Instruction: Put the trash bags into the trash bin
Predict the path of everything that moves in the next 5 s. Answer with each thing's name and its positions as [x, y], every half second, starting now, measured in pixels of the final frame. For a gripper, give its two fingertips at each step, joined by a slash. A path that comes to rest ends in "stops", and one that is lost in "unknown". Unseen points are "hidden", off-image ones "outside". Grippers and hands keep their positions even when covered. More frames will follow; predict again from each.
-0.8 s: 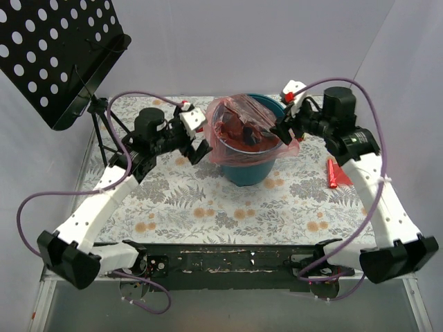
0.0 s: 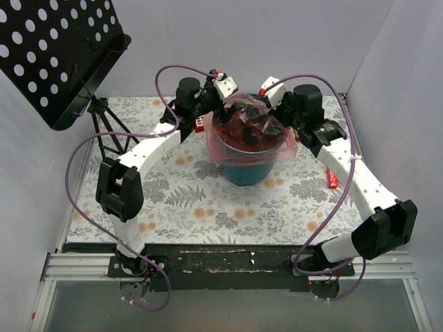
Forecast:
translucent red open trash bag: [250, 131] [252, 124] [250, 120] [252, 123] [252, 126] [252, 127] [251, 132] [250, 141] stops
teal trash bin: [248, 139] [248, 139] [248, 136] [248, 138] [248, 139] [248, 139] [249, 142] [249, 149] stops
robot's left gripper: [226, 84]/[240, 106] [229, 62]/[247, 79] [229, 71]/[247, 80] [237, 79]/[253, 86] [239, 82]/[253, 87] [237, 76]/[253, 82] [235, 98]/[244, 95] [236, 126]/[243, 119] [212, 109]/[227, 108] [203, 80]/[219, 83] [185, 73]/[207, 84]
robot's right gripper: [277, 108]/[278, 106] [290, 100]/[290, 100] [298, 109]/[298, 109] [303, 112]/[312, 112] [294, 113]/[299, 114] [293, 116]/[293, 116] [283, 124]/[283, 124] [279, 135]/[279, 135] [299, 107]/[314, 106] [231, 118]/[231, 118] [238, 167]/[238, 167]

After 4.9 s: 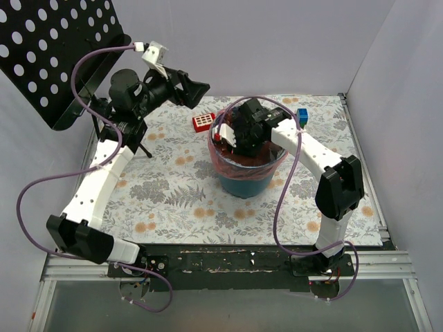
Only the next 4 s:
robot's left gripper: [187, 74]/[209, 84] [186, 77]/[208, 87] [184, 77]/[207, 87] [182, 76]/[206, 88] [189, 135]/[208, 142] [189, 149]/[204, 154] [202, 144]/[211, 150] [212, 149]/[212, 149] [208, 164]/[209, 164]
robot's right gripper: [236, 161]/[236, 161] [240, 181]/[240, 177] [233, 146]/[238, 133] [249, 110]/[264, 94] [251, 98]/[269, 84] [238, 134]/[250, 119] [241, 135]/[253, 119] stops

